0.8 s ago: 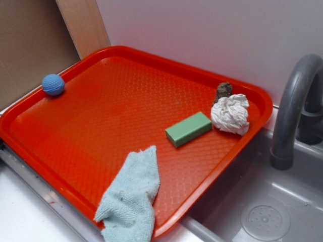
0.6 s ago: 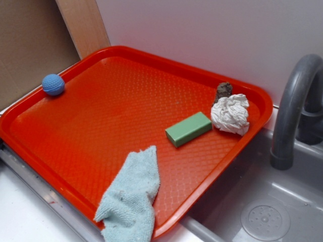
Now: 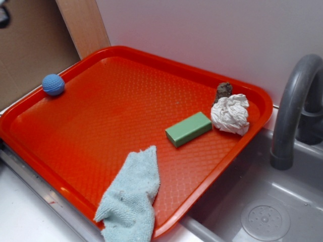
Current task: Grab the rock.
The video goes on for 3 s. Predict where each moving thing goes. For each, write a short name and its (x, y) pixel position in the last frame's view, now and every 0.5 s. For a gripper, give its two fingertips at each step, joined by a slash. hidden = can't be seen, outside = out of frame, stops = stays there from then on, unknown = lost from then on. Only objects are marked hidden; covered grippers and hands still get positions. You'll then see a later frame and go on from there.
brown rock: (223, 94) (223, 94) (223, 94) (223, 94) (223, 93) (204, 88) (151, 70)
crumpled white paper: (231, 114) (231, 114) (232, 115) (234, 116) (233, 115) (211, 115) (147, 100)
robot's right gripper: outside (77, 27)/(108, 30) (147, 64)/(181, 65) (203, 88)/(240, 93) (203, 83)/(237, 90) (201, 80)/(227, 90) (153, 59)/(173, 69)

